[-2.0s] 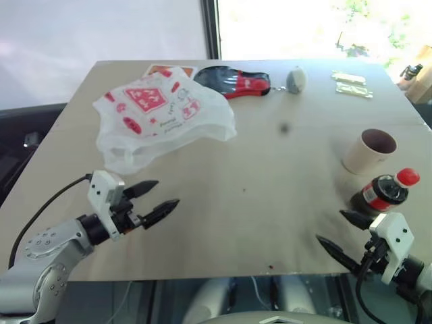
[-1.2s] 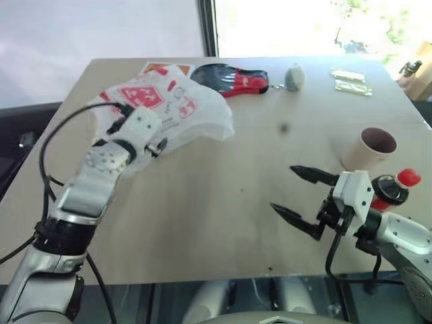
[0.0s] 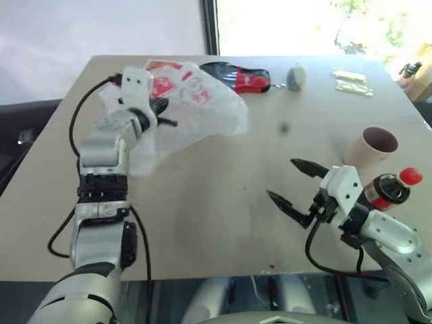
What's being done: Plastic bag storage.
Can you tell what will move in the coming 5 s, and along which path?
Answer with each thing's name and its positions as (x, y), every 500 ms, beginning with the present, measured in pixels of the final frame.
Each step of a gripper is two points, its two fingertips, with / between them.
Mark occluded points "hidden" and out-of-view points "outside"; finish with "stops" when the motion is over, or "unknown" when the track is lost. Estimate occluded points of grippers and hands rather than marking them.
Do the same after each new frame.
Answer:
white plastic bag with red print: (177, 110) (194, 118) (208, 123) (207, 123) (205, 123) (208, 124) (220, 131) (226, 136) (226, 134) (232, 134) (236, 134)
cola bottle with red cap: (383, 192) (386, 194) (385, 195) (385, 195) (375, 186) (307, 153) (233, 127) (221, 138) (215, 167) (221, 166) (223, 166)
pink cup: (370, 149) (372, 151) (374, 152) (373, 152) (370, 150) (365, 148) (358, 145) (353, 143) (355, 143) (363, 146) (345, 142)
left gripper: (167, 100)/(168, 103) (198, 104)/(198, 107) (223, 108)/(222, 111) (219, 108)/(219, 111) (214, 106)/(213, 110) (216, 98)/(215, 102) (222, 93)/(221, 97) (223, 96)/(222, 100) (224, 94)/(223, 98) (226, 95)/(225, 99) (231, 96)/(229, 100)
right gripper: (290, 159)/(266, 190) (315, 166)/(291, 198) (428, 151)/(381, 164) (407, 170)/(371, 180) (376, 171)/(354, 188) (308, 141)/(289, 156) (237, 116)/(221, 130) (238, 111)/(218, 128) (260, 113)/(229, 136) (346, 120)/(313, 145) (355, 122)/(326, 148)

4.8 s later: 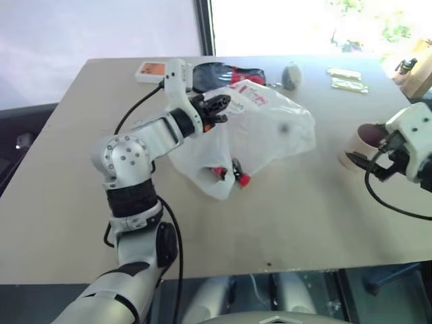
white plastic bag with red print: (237, 134) (234, 135) (230, 135) (228, 135) (226, 135) (226, 136) (225, 137) (223, 139) (221, 138) (221, 106) (234, 57)
cola bottle with red cap: (223, 166) (223, 166) (222, 167) (221, 167) (219, 167) (219, 167) (219, 166) (222, 166) (222, 167) (216, 143) (229, 106)
pink cup: (365, 147) (315, 135) (264, 123) (234, 119) (243, 128) (245, 131) (243, 131) (248, 134) (248, 135) (246, 125) (257, 70)
left gripper: (231, 97)/(229, 101) (230, 95)/(229, 99) (229, 94)/(228, 98) (224, 94)/(223, 98) (228, 97)/(227, 101) (228, 98)/(227, 102) (224, 103)/(228, 106) (194, 182)/(207, 207) (206, 199)/(225, 214) (163, 51)/(171, 57) (141, 3)/(145, 4)
right gripper: (375, 125)/(345, 153) (324, 118)/(297, 141) (273, 111)/(250, 130) (250, 109)/(224, 131) (285, 118)/(259, 138) (298, 121)/(289, 129) (301, 121)/(298, 125) (303, 126)/(300, 130) (297, 130)/(294, 133) (296, 74)/(293, 77) (335, 12)/(332, 13)

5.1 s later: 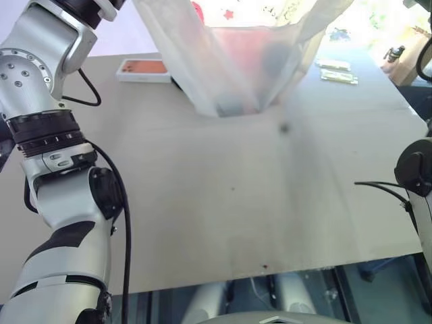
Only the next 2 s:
white plastic bag with red print: (238, 47) (247, 94) (239, 75) (250, 126) (254, 158)
cola bottle with red cap: (233, 98) (242, 139) (233, 130) (242, 131) (245, 137)
pink cup: (260, 57) (275, 117) (260, 104) (273, 124) (278, 131)
left gripper: (138, 0)/(142, 0) (161, 21)/(165, 23) (151, 3)/(155, 4) (181, 111)/(184, 113) (154, 182)/(171, 193)
right gripper: (344, 0)/(342, 0) (335, 38)/(334, 42) (339, 11)/(337, 15) (322, 123)/(319, 127) (354, 175)/(334, 195)

